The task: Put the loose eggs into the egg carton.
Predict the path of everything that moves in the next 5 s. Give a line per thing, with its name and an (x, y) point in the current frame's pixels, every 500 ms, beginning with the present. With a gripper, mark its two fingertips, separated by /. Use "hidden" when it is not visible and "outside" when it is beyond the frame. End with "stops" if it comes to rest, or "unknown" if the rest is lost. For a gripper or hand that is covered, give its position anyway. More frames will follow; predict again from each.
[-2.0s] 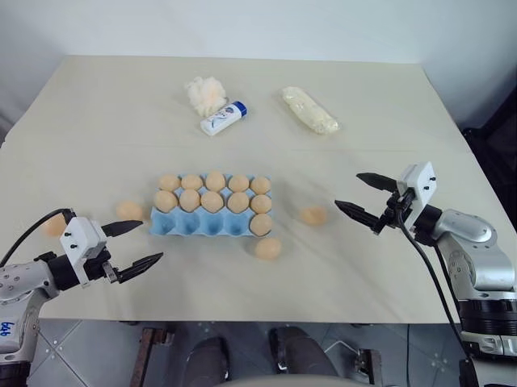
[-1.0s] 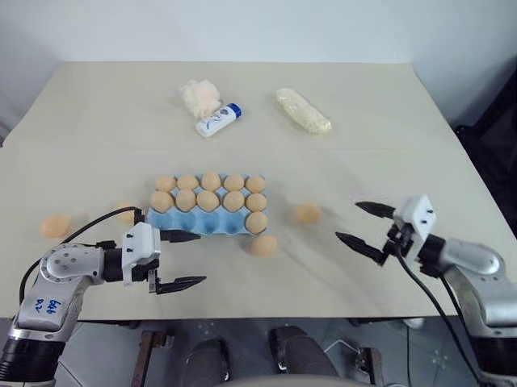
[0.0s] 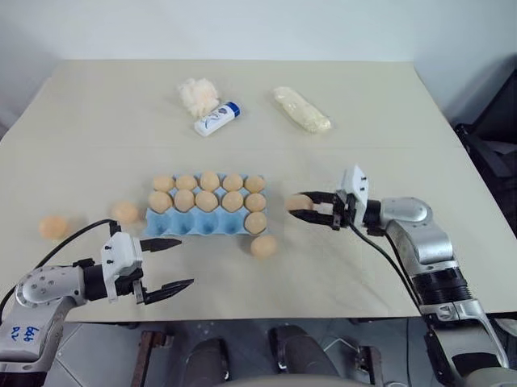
brown egg: (298, 204) (235, 213) (238, 219) stops
brown egg: (263, 247) (267, 246) (268, 246) (271, 246) (269, 246) (270, 249) (271, 253) (240, 219) (213, 216) stops
brown egg: (125, 213) (128, 210) (131, 210) (135, 207) (133, 207) stops
brown egg: (53, 227) (55, 223) (58, 220) (63, 218) (63, 219) (62, 219) (62, 219) (60, 221) (54, 224) stops
left gripper: (182, 242)/(194, 280) (158, 255)/(174, 288) (162, 243)/(180, 277) (196, 225)/(207, 265) (199, 228)/(207, 270) (182, 235)/(193, 275) (164, 242)/(179, 280) (155, 247)/(172, 283) (152, 248)/(172, 282) (121, 242)/(149, 270) (74, 237)/(112, 249)
right gripper: (296, 193)/(288, 211) (232, 201)/(225, 221) (246, 186)/(241, 228) (340, 204)/(327, 239) (345, 218)/(333, 252) (309, 228)/(302, 258) (273, 238)/(271, 264) (226, 206)/(224, 232) (204, 188)/(196, 224) (255, 181)/(245, 219) (302, 191)/(291, 230)

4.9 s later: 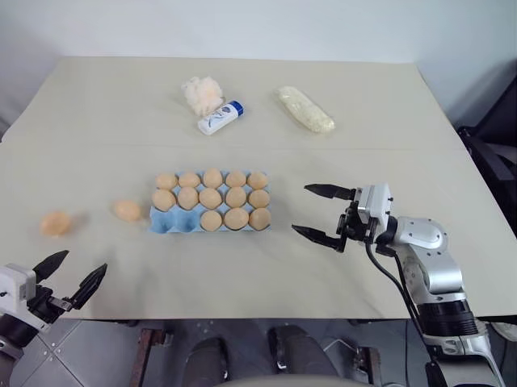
brown egg: (236, 219) (245, 217) (246, 217) (246, 217) (247, 216) (248, 216) (246, 216) stops
brown egg: (211, 220) (220, 218) (221, 218) (220, 218) (222, 217) (223, 216) (221, 217) (221, 215) stops
brown egg: (128, 210) (141, 205) (128, 201) (129, 181) (122, 190) (122, 181) (128, 185) (129, 185) (139, 169) (179, 203) (193, 210)
brown egg: (56, 223) hidden (67, 214) (66, 215) (69, 214) (72, 210) (69, 211) (69, 213) hidden (70, 212) (69, 213)
blue egg carton: (210, 202) (220, 200) stops
left gripper: (69, 251)/(107, 264) (95, 183)/(132, 191) (116, 194)/(145, 200) (130, 191)/(139, 193) (103, 160)/(141, 172) (108, 160)/(144, 165) (118, 158)/(151, 164) (124, 167)/(152, 172) (148, 148)/(167, 162) (193, 186)/(204, 205) (189, 186)/(206, 215)
right gripper: (304, 187)/(292, 226) (296, 206)/(289, 249) (292, 201)/(282, 243) (290, 198)/(280, 239) (290, 202)/(280, 243) (288, 203)/(279, 243) (287, 203)/(277, 243) (287, 202)/(277, 241) (290, 198)/(280, 238) (295, 194)/(284, 235) (291, 195)/(280, 238)

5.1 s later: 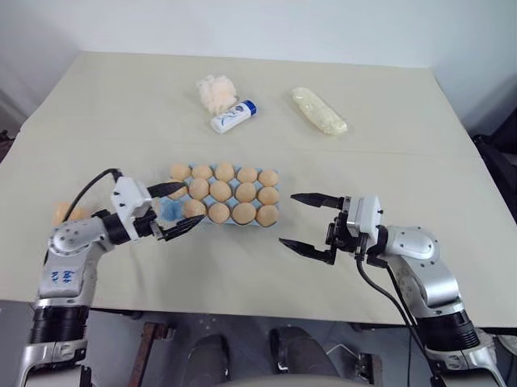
brown egg: (218, 213) (216, 214) (220, 213) (218, 214) (220, 213) (221, 213) (223, 212) (226, 213) stops
brown egg: (194, 210) (191, 211) (195, 210) (194, 210) (195, 210) (196, 209) (198, 209) (201, 211) stops
brown egg: (69, 214) (65, 217) (69, 212) (66, 212) (58, 206) (81, 201) (156, 180) (165, 192) (174, 204) (181, 210) (180, 210)
blue egg carton: (219, 196) (217, 197) (221, 195) (219, 196) (221, 195) (222, 195) (224, 195) (227, 196) stops
left gripper: (186, 184)/(204, 215) (78, 227)/(120, 237) (2, 255)/(50, 244) (15, 195)/(60, 191) (46, 194)/(82, 193) (81, 190)/(102, 191) (165, 163)/(181, 178) (169, 171)/(187, 191) (172, 179)/(194, 205) (137, 192)/(161, 219) (135, 212)/(158, 240)
right gripper: (290, 196)/(279, 239) (277, 200)/(271, 244) (274, 202)/(269, 247) (271, 200)/(266, 244) (272, 201)/(265, 245) (271, 200)/(264, 244) (272, 198)/(265, 241) (273, 197)/(264, 240) (274, 197)/(263, 239) (271, 198)/(260, 242) (288, 200)/(279, 242)

